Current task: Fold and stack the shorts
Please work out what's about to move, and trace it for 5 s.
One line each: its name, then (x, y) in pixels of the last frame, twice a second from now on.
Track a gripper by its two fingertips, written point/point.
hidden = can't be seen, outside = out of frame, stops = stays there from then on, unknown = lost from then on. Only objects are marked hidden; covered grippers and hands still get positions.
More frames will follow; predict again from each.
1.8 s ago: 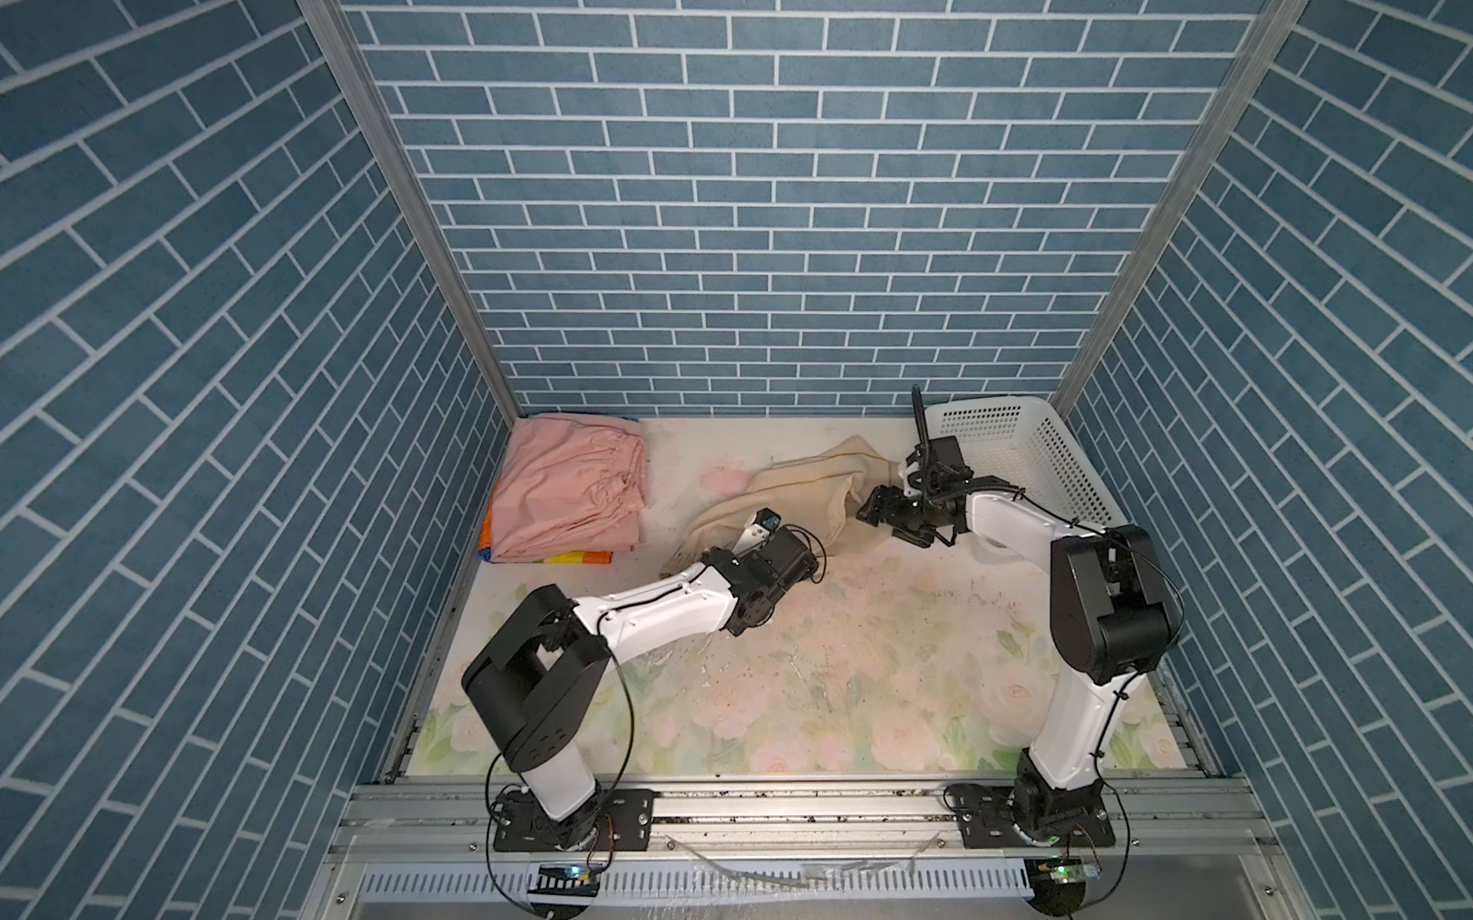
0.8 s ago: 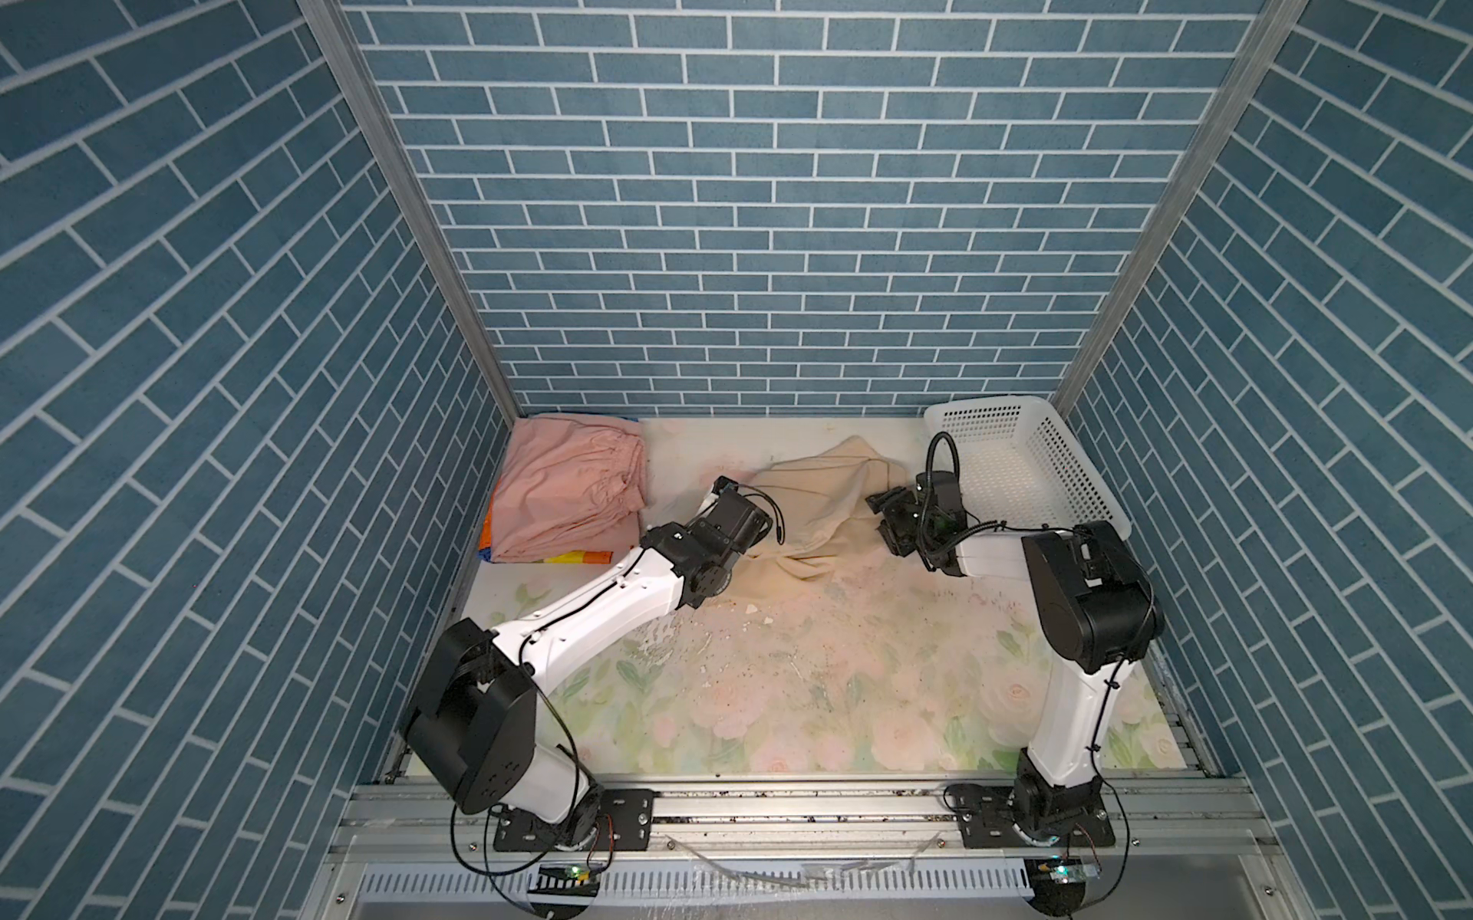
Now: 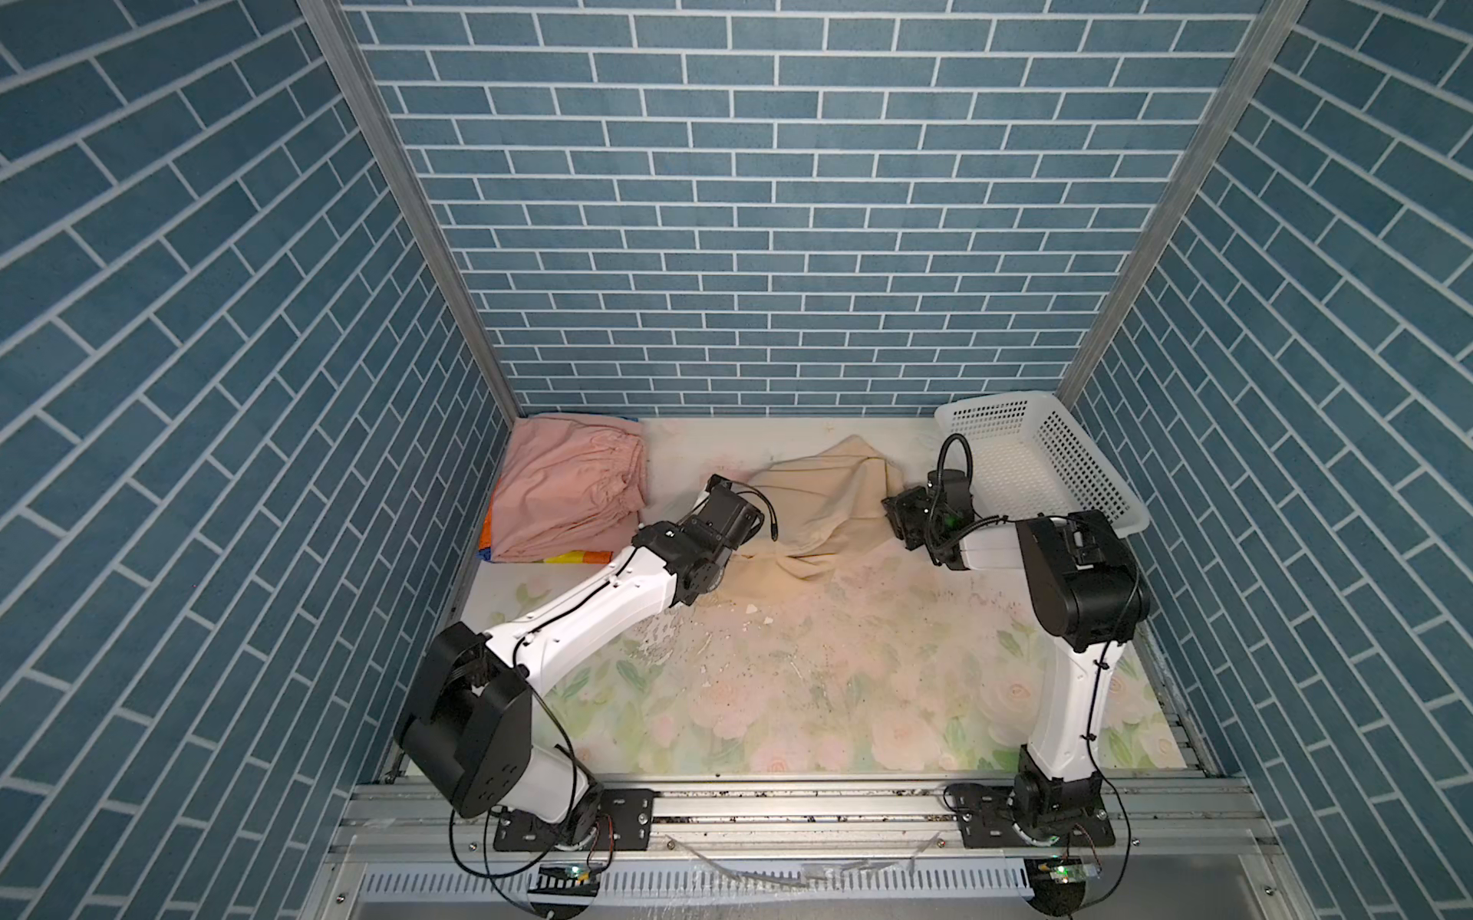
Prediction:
beige shorts: (796, 517) (796, 517) (787, 497) (864, 381) (909, 402) (832, 515) (808, 539) (803, 552) (799, 563) stops
robot's left gripper: (683, 546)/(685, 546) (676, 545)/(678, 546) (646, 461)/(648, 462) (659, 325)/(662, 325) (627, 266)/(630, 266) (674, 445)/(676, 446) (670, 428)/(672, 428) (674, 420)/(676, 420) (680, 478)/(706, 474) (660, 447)/(713, 437) (661, 520)/(712, 507)
robot's right gripper: (883, 500)/(886, 511) (881, 496)/(882, 497) (932, 369)/(932, 370) (1140, 240)/(1140, 241) (1277, 138)/(1277, 139) (971, 379)/(971, 380) (964, 362)/(965, 362) (951, 384)/(952, 384) (913, 427)/(933, 434) (835, 543)/(884, 537) (844, 591)/(874, 581)

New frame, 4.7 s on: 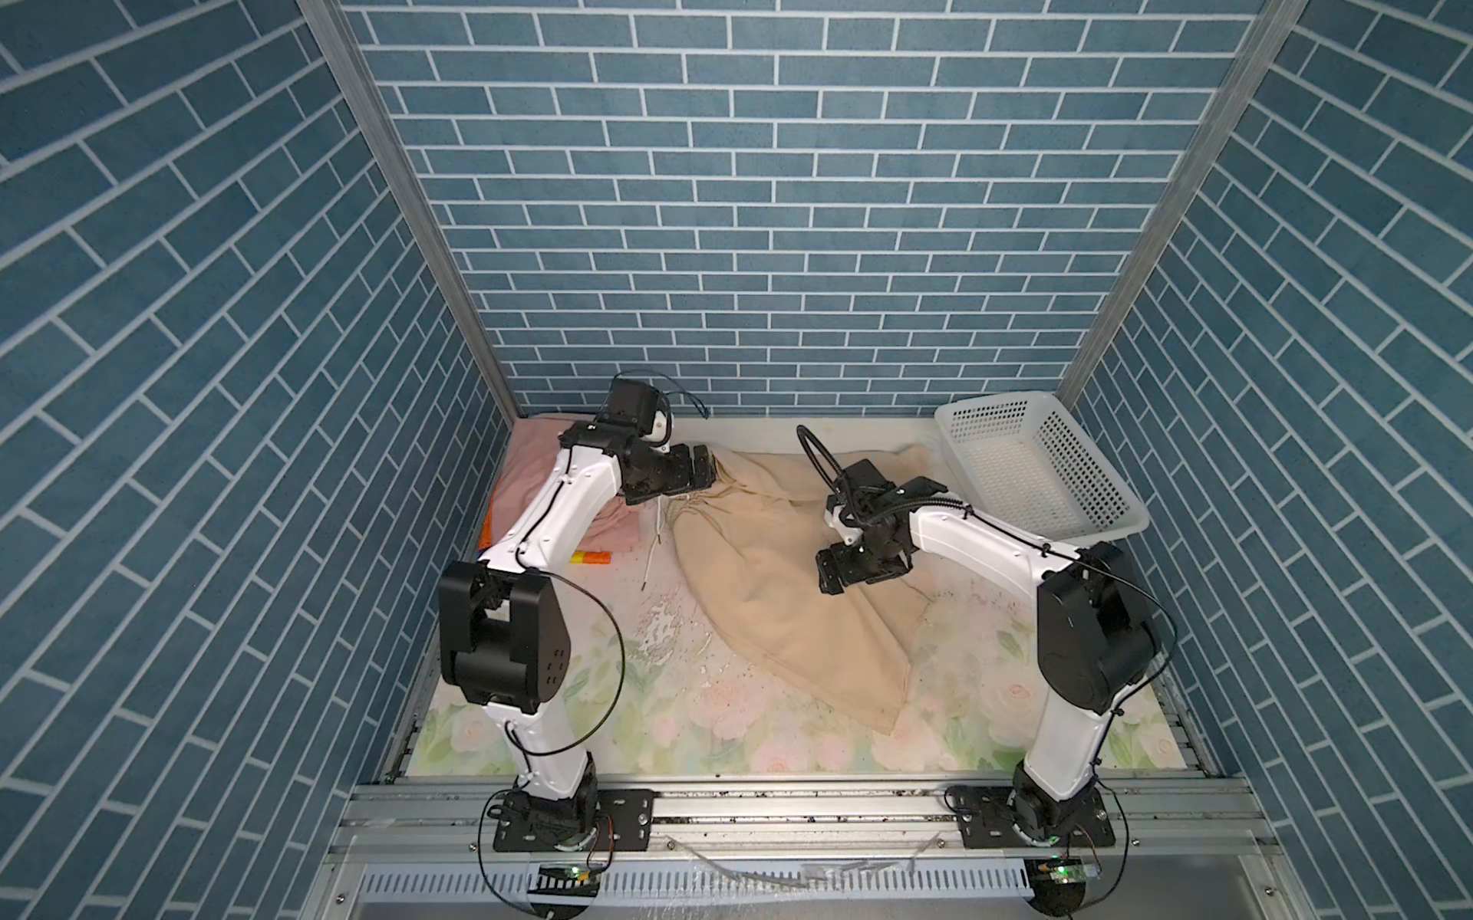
beige shorts: (799, 566) (799, 566) (834, 529) (850, 517) (855, 520) (859, 523) (845, 522) (845, 522) (844, 522) (841, 522) (829, 530)
robot's left gripper: (663, 490)/(714, 478) (661, 541)/(711, 528) (664, 562)/(712, 546) (674, 579)/(715, 554) (660, 590)/(698, 560) (654, 591)/(692, 560) (717, 598)/(751, 565) (735, 587)/(760, 560) (735, 565)/(757, 548) (743, 549)/(747, 546) (698, 570)/(699, 569)
robot's right gripper: (824, 587)/(868, 576) (856, 591)/(858, 590) (910, 495)/(913, 495) (801, 560)/(841, 543) (768, 574)/(790, 560) (774, 513)/(775, 512) (771, 562)/(796, 562) (824, 572)/(863, 571) (847, 593)/(888, 594) (859, 598)/(900, 601) (886, 608)/(930, 611)

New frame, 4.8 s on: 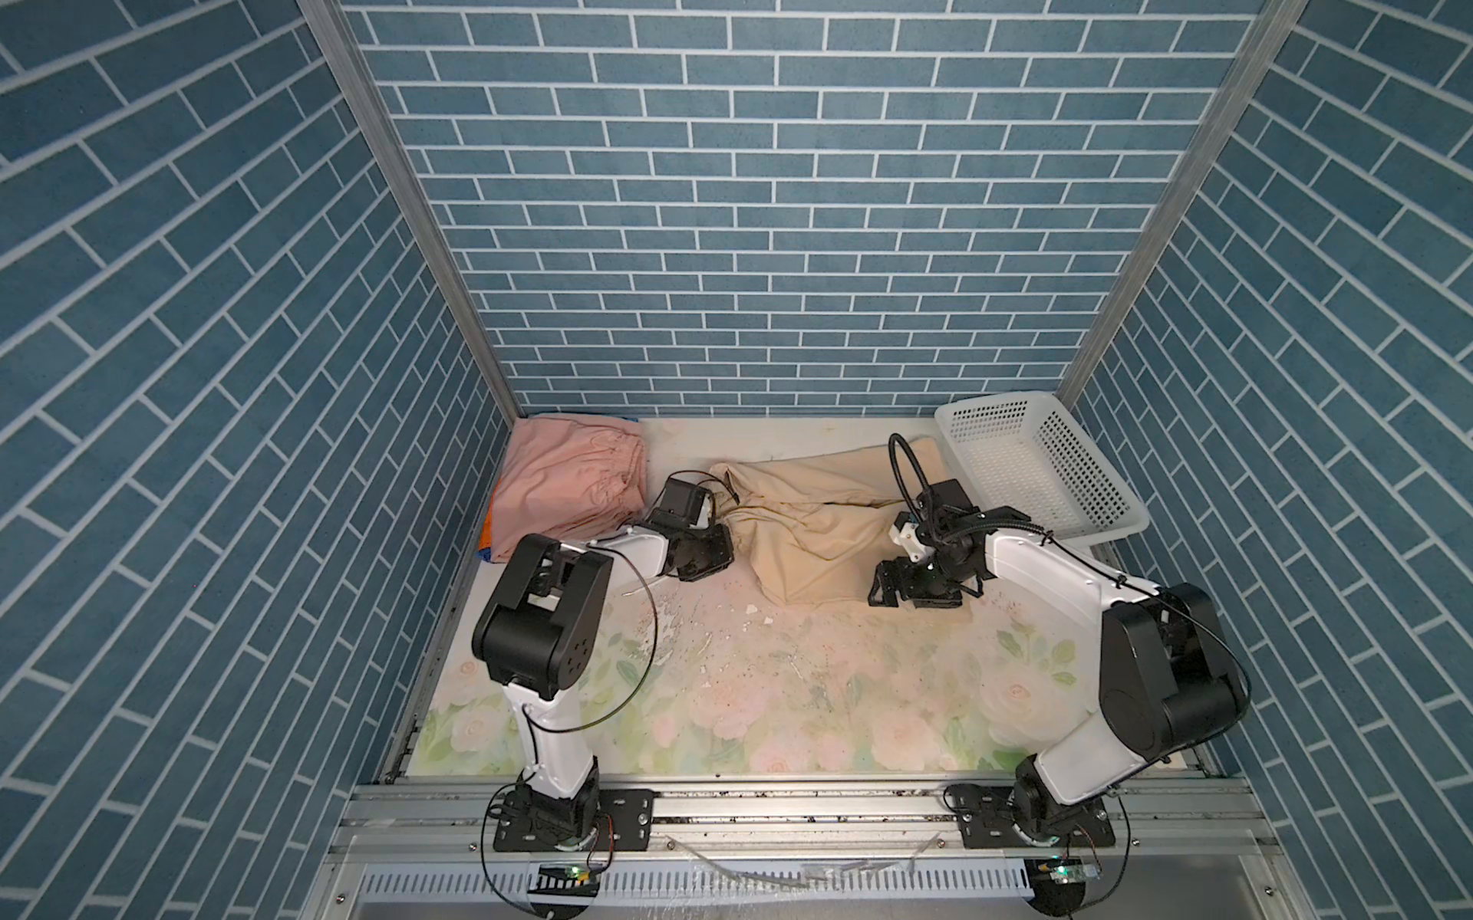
beige shorts: (840, 522) (817, 538) (815, 550) stops
robot's left gripper: (731, 559)/(731, 558) (691, 596)/(692, 596) (682, 640)/(683, 639) (649, 643)/(685, 632) (686, 568)/(722, 531) (663, 531)/(710, 533) (669, 558)/(700, 570) (677, 551)/(678, 552) (672, 538)/(673, 539) stops
robot's right gripper: (871, 602)/(914, 603) (903, 619)/(950, 624) (943, 611)/(970, 616) (979, 609)/(980, 609) (925, 507)/(970, 519) (898, 497)/(939, 511) (890, 497)/(929, 512) (889, 500)/(929, 515) (879, 476)/(913, 493) (880, 468)/(903, 481) (889, 462)/(890, 463)

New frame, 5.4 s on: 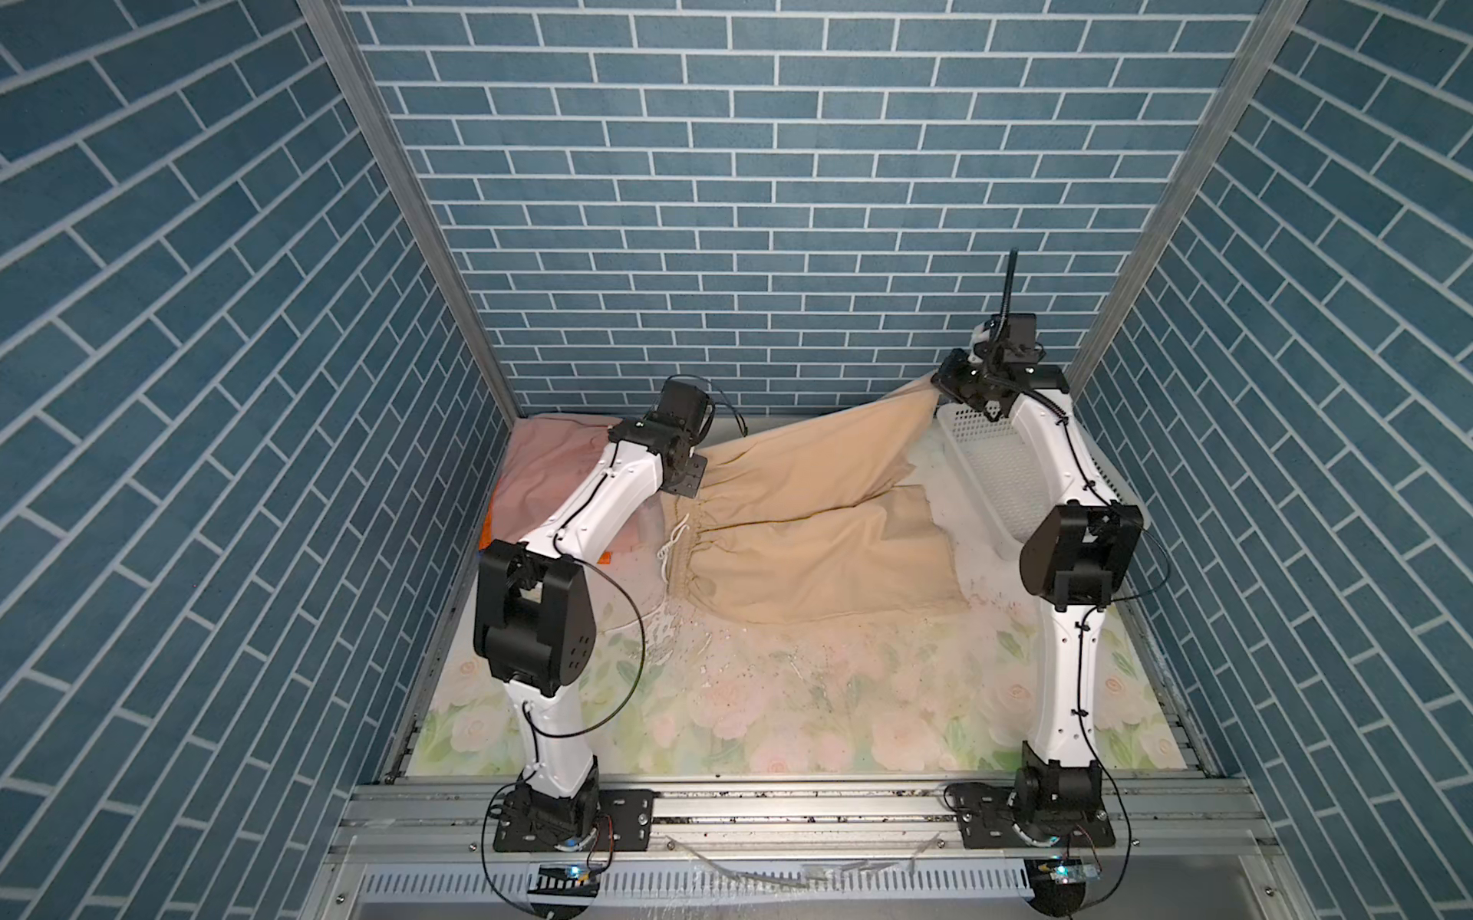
beige shorts: (815, 520) (817, 499) (833, 430) (917, 374) (845, 497) (807, 547) (803, 542) (796, 571) (789, 580) (791, 577) (796, 568)
robot's left gripper: (668, 476)/(670, 476) (662, 453)/(664, 453) (640, 357)/(643, 357) (606, 289)/(609, 290) (675, 415)/(677, 415) (668, 444)/(669, 444) (668, 433)/(670, 433) (633, 482)/(640, 481) (604, 529)/(655, 513) (655, 509)/(696, 483) (685, 520)/(724, 496)
robot's right gripper: (934, 377)/(935, 378) (941, 384)/(942, 385) (1018, 286)/(1019, 287) (1271, 179)/(1272, 180) (981, 342)/(981, 343) (944, 382)/(945, 382) (952, 362)/(953, 363) (904, 513)/(905, 513) (886, 638)/(887, 638) (893, 623)/(894, 624) (901, 607)/(903, 607)

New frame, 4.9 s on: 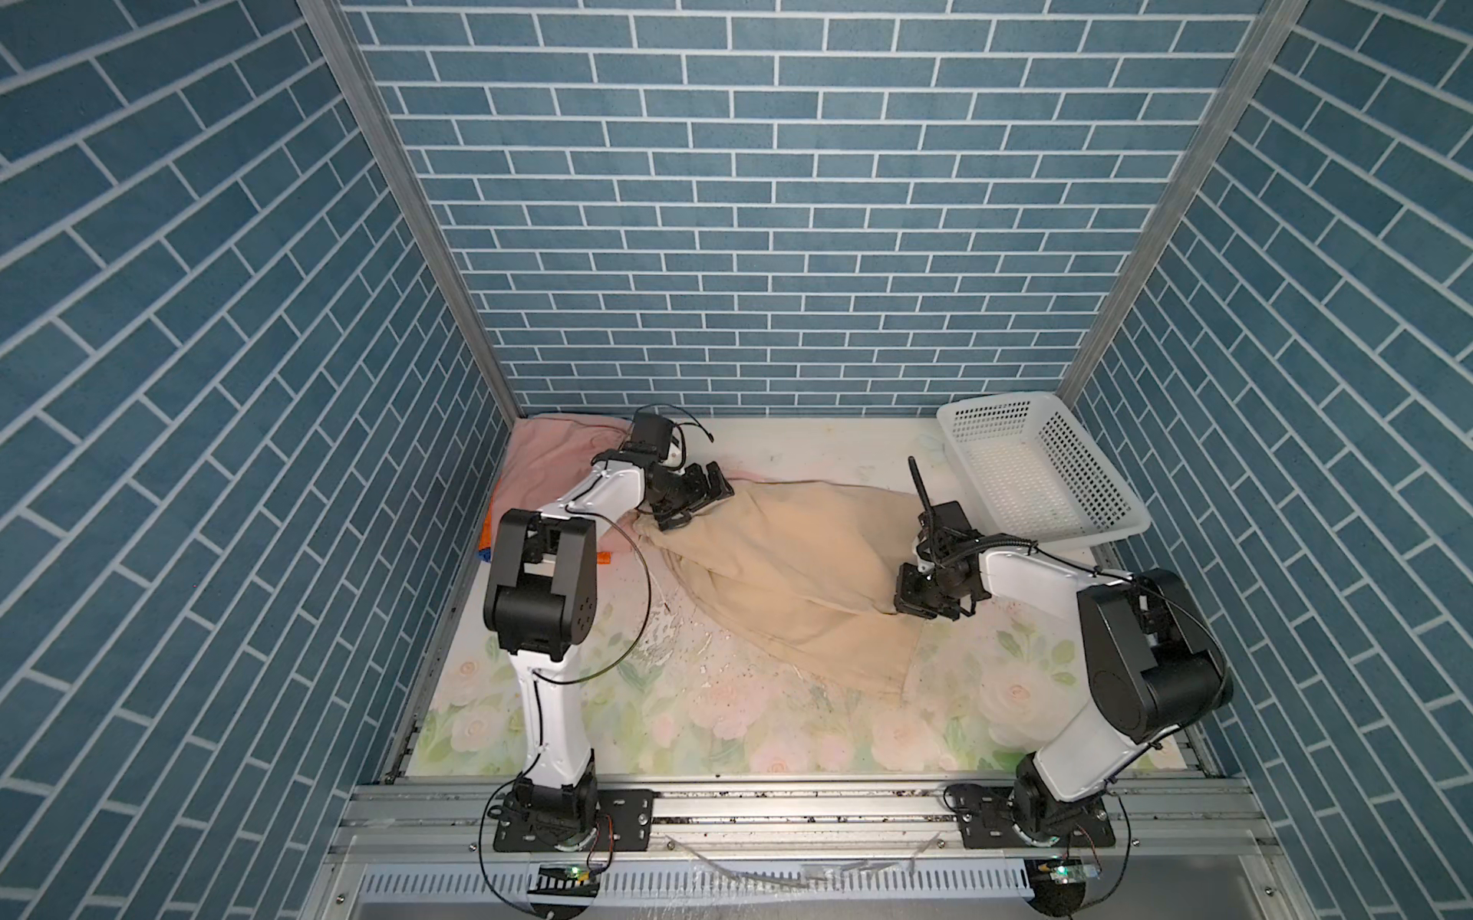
beige shorts: (794, 570) (808, 552) (815, 545) (809, 552) stops
robot's left gripper: (691, 515)/(731, 492) (681, 551)/(720, 524) (691, 553)/(729, 524) (682, 563)/(721, 536) (666, 564)/(706, 538) (665, 563)/(706, 538) (675, 582)/(707, 545) (693, 609)/(725, 578) (697, 607)/(712, 593) (701, 597)/(704, 595) (696, 599)/(697, 598)
robot's right gripper: (900, 608)/(901, 608) (917, 565)/(918, 566) (926, 515)/(927, 515) (947, 582)/(948, 583) (945, 592)/(946, 593) (947, 616)/(949, 616) (935, 607)/(937, 607) (932, 604)/(934, 604) (931, 600)/(933, 601) (933, 598)/(934, 599) (935, 589)/(936, 589)

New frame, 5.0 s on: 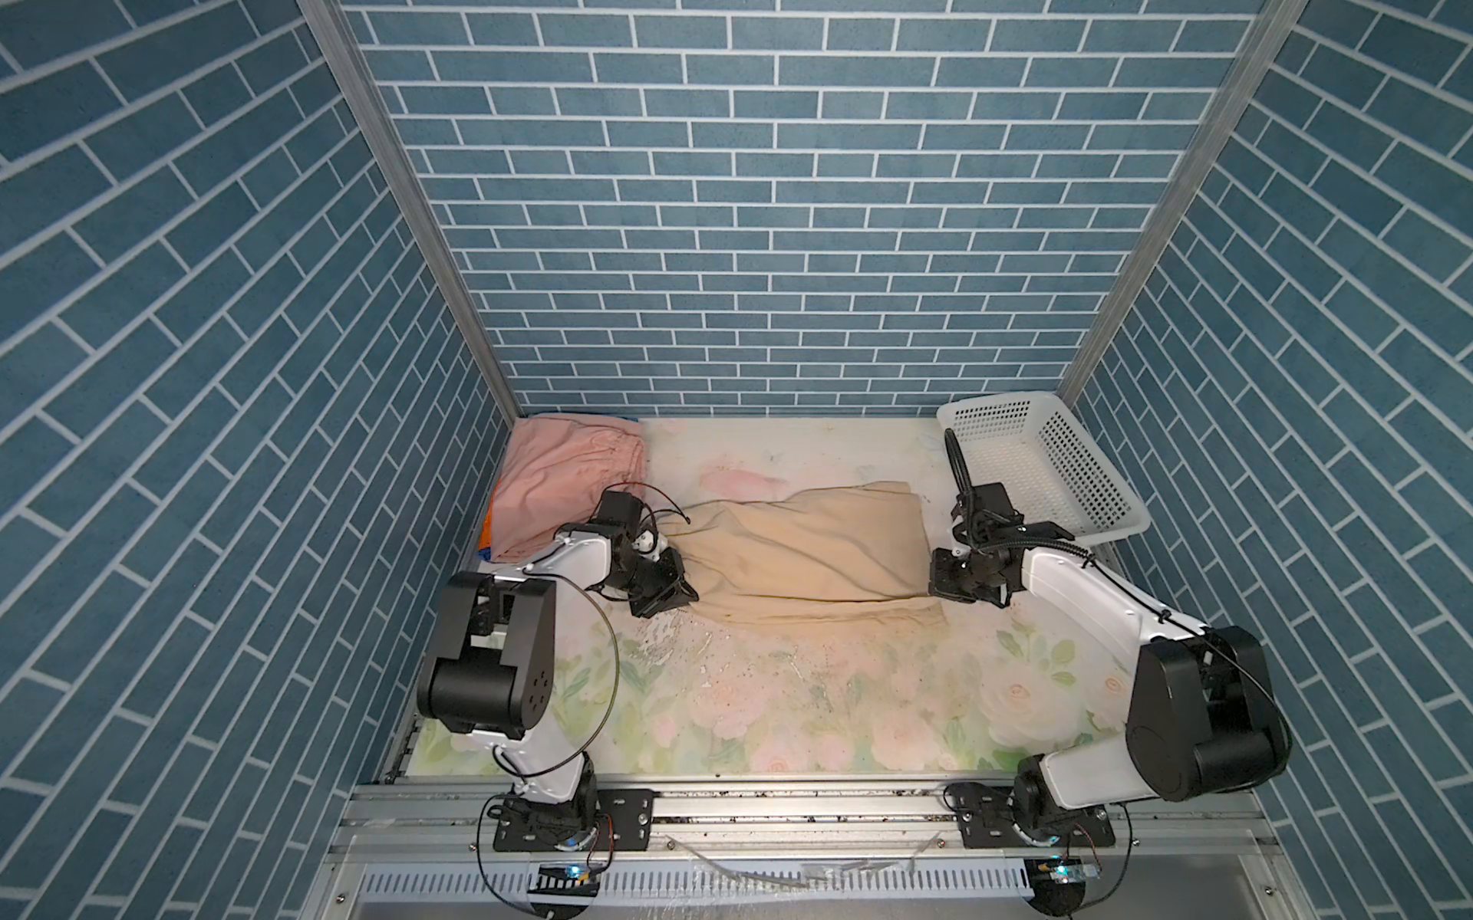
robot's left gripper: (696, 600)/(698, 598) (689, 595)/(690, 594) (687, 621)/(694, 615) (655, 579)/(698, 554) (728, 573)/(769, 552) (722, 597)/(763, 576) stops
robot's right gripper: (935, 589)/(936, 589) (936, 587)/(938, 587) (932, 626)/(934, 626) (921, 608)/(951, 613) (904, 512)/(949, 520) (904, 495)/(932, 500) (901, 506)/(919, 510) (907, 506)/(912, 507) (911, 501)/(912, 501) (914, 466)/(915, 466) (901, 486)/(908, 487)

